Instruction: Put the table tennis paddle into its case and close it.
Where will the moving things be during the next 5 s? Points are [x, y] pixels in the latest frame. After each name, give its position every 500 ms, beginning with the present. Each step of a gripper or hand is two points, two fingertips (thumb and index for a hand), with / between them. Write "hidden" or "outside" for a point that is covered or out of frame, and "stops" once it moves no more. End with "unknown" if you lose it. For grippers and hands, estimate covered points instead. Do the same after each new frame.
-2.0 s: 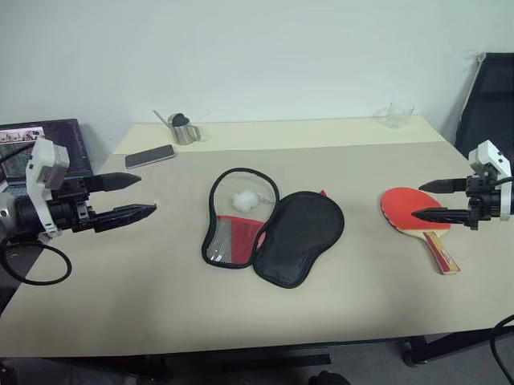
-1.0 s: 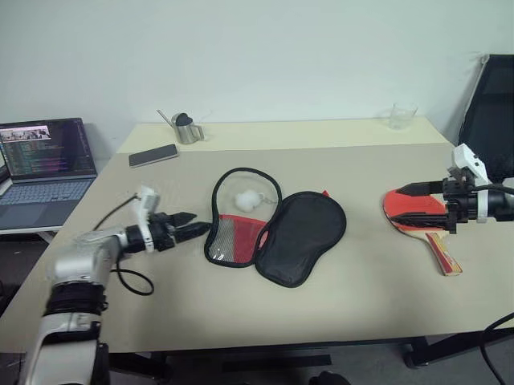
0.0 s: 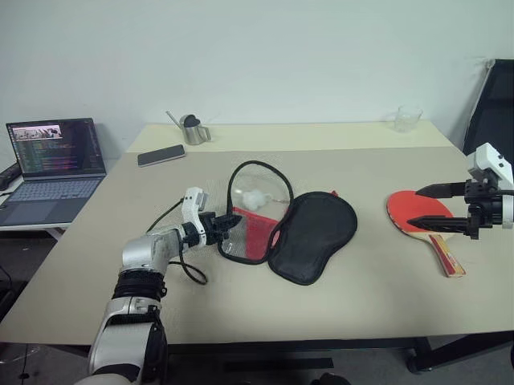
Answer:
red and black paddle case: [286, 225] [280, 212] [284, 202] [285, 205] [284, 206] [285, 206] [282, 206] [279, 206] [276, 206] stops
red table tennis paddle: [424, 225] [426, 225] [427, 225] [427, 225] [424, 224] [428, 226] [422, 224] [394, 201] [361, 173] [312, 163] [312, 171]
white plush zipper charm: [255, 200] [255, 200] [255, 198] [255, 199] [252, 199] [256, 199] [251, 199] [247, 199] [245, 200] stops
left gripper: [239, 217]/[242, 218] [233, 214]/[237, 215] [240, 208]/[245, 209] [242, 211]/[255, 213] [224, 251]/[239, 270] [252, 197]/[259, 225] [267, 192]/[277, 217] [245, 193]/[256, 217] [217, 193]/[230, 216] [198, 201]/[212, 223] [199, 204]/[212, 226]
right gripper: [415, 192]/[407, 221] [410, 191]/[402, 220] [398, 190]/[392, 219] [392, 199]/[386, 226] [411, 200]/[394, 222] [426, 227]/[423, 229] [414, 242]/[410, 245] [390, 219]/[385, 222] [364, 192]/[359, 196] [316, 183]/[312, 185] [311, 188]/[308, 191]

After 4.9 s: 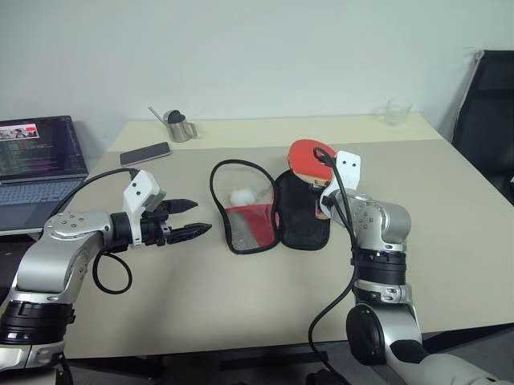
red and black paddle case: [275, 206] [269, 206] [267, 206] [267, 206] [267, 207] [267, 208] [268, 209] [269, 209] [271, 209] [277, 209] [307, 209]
red table tennis paddle: [314, 170] [302, 176] [292, 191] [292, 193] [296, 197] [297, 201] [299, 203] [300, 203] [302, 203] [307, 204] [315, 204]
left gripper: [198, 204]/[212, 225] [200, 204]/[214, 226] [202, 206]/[215, 227] [200, 208]/[215, 229] [200, 207]/[214, 229] [200, 206]/[214, 229] [196, 202]/[211, 223] [188, 201]/[204, 219] [192, 207]/[209, 219] [211, 215]/[228, 218] [281, 183]/[303, 187]
right gripper: [313, 187]/[310, 190] [304, 192]/[300, 195] [295, 205]/[291, 207] [294, 208]/[290, 210] [296, 213]/[292, 216] [297, 216]/[288, 220] [304, 207]/[287, 210] [318, 199]/[301, 214] [324, 191]/[313, 217] [323, 181]/[314, 209] [333, 174]/[322, 202]

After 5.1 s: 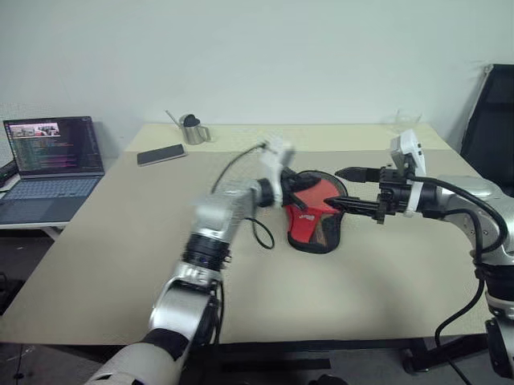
red and black paddle case: [315, 209] [311, 209] [310, 209] [308, 209] [304, 209] [301, 209] [299, 209] [300, 227] [301, 247] [303, 268] [301, 273]
red table tennis paddle: [316, 205] [312, 204] [311, 204] [309, 204] [305, 204] [302, 204] [299, 205] [299, 222] [300, 242] [301, 261] [301, 265]
left gripper: [297, 175]/[320, 180] [271, 199]/[287, 212] [228, 206]/[241, 228] [207, 209]/[221, 235] [206, 209]/[221, 234] [205, 209]/[222, 233] [205, 205]/[222, 230] [209, 205]/[224, 231] [213, 205]/[227, 230] stops
right gripper: [335, 173]/[324, 201] [336, 192]/[324, 205] [336, 218]/[323, 213] [330, 231]/[317, 218] [320, 232]/[308, 220] [310, 232]/[300, 222] [307, 233]/[304, 230] [312, 253]/[308, 250] [318, 278]/[314, 276] [324, 303]/[320, 301] [321, 310]/[317, 308]

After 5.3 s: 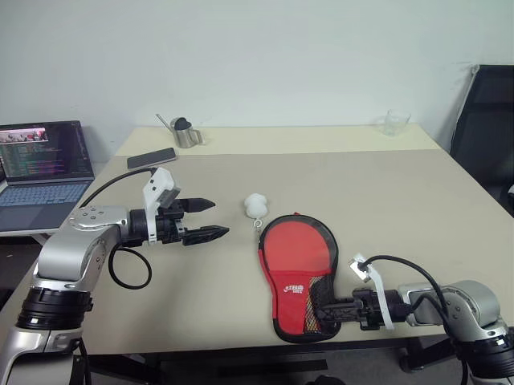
white plush zipper charm: [256, 205] [257, 205] [258, 204] [259, 204] [259, 204] [265, 197] hidden hidden hidden hidden hidden
white handheld controller: hidden hidden hidden hidden hidden hidden [9, 195] [39, 193] [77, 204] [79, 227] [48, 239]
left gripper: [215, 205]/[230, 229] [223, 202]/[239, 223] [233, 199]/[250, 214] [243, 197]/[262, 206] [252, 202]/[269, 211] [259, 197]/[272, 204] [277, 196]/[286, 203] [295, 201]/[302, 209] [316, 210]/[322, 219] [325, 219]/[330, 228] [325, 212]/[331, 230]
right gripper: [319, 314]/[316, 312] [311, 291]/[303, 294] [302, 259]/[288, 270] [294, 227]/[274, 246] [293, 228]/[273, 247] [292, 229]/[271, 249] [292, 232]/[270, 252] [293, 238]/[272, 258] [298, 244]/[277, 263] [299, 246]/[278, 264] [297, 249]/[277, 267]
hand on the left: outside outside outside outside outside outside outside [51, 209]/[71, 171] [65, 228]/[100, 193] [61, 250]/[119, 210] [23, 258]/[98, 219]

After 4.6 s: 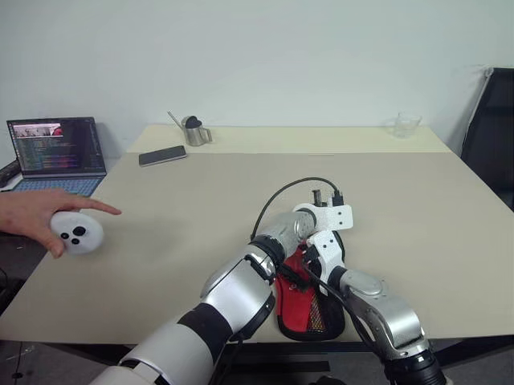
white plush zipper charm: hidden hidden [328, 225] [326, 222] [324, 220] [320, 219] [323, 220] [327, 220] [327, 221] [326, 223] [323, 228]
white handheld controller: [76, 233] [40, 241] hidden hidden hidden hidden hidden hidden hidden hidden hidden
left gripper: [325, 221]/[331, 230] [324, 210]/[331, 229] [325, 217]/[331, 229] [328, 199]/[336, 222] [332, 180]/[340, 214] [299, 152]/[304, 190] [281, 208]/[294, 237] [283, 235]/[302, 256] [290, 234]/[310, 255] [298, 231]/[319, 251] [299, 231]/[319, 251]
right gripper: [299, 246]/[278, 265] [297, 249]/[276, 268] [292, 247]/[275, 269] [295, 248]/[279, 270] [298, 249]/[283, 271] [298, 252]/[285, 276] [305, 255]/[290, 279] [339, 261]/[328, 289] [346, 243]/[332, 261] [341, 210]/[320, 214] [332, 214]/[313, 220]
hand on the left: [58, 255]/[120, 213] [14, 258]/[92, 221] outside outside outside outside outside outside outside outside outside

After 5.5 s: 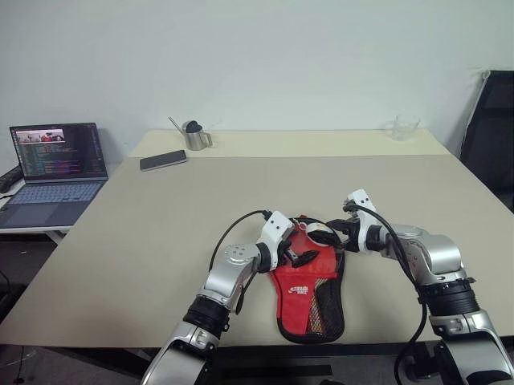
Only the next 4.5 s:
red and black paddle case: [307, 278] [307, 278] [307, 278] [309, 279] [311, 279] [316, 281] [322, 284] [327, 286] stops
red table tennis paddle: [307, 269] [307, 269] [307, 269] [309, 270] [311, 271] [316, 272] [322, 275] [327, 277] stops
white plush zipper charm: [320, 233] [321, 234] [323, 212] [347, 207] [378, 229] [400, 271] [410, 321] hidden hidden [347, 363]
left gripper: [299, 232]/[319, 253] [299, 232]/[319, 253] [299, 232]/[319, 253] [301, 233]/[322, 255] [302, 235]/[322, 256] [308, 237]/[328, 259] [315, 239]/[334, 263] [325, 244]/[343, 270] [328, 245]/[346, 272] [329, 245]/[347, 272]
right gripper: [323, 224]/[307, 234] [320, 228]/[309, 238] [323, 211]/[314, 216] [346, 207]/[337, 210] [378, 229]/[369, 234] [400, 269]/[391, 277] [410, 320]/[402, 332] [404, 374]/[397, 377] [399, 372]/[391, 383] [397, 349]/[394, 383]

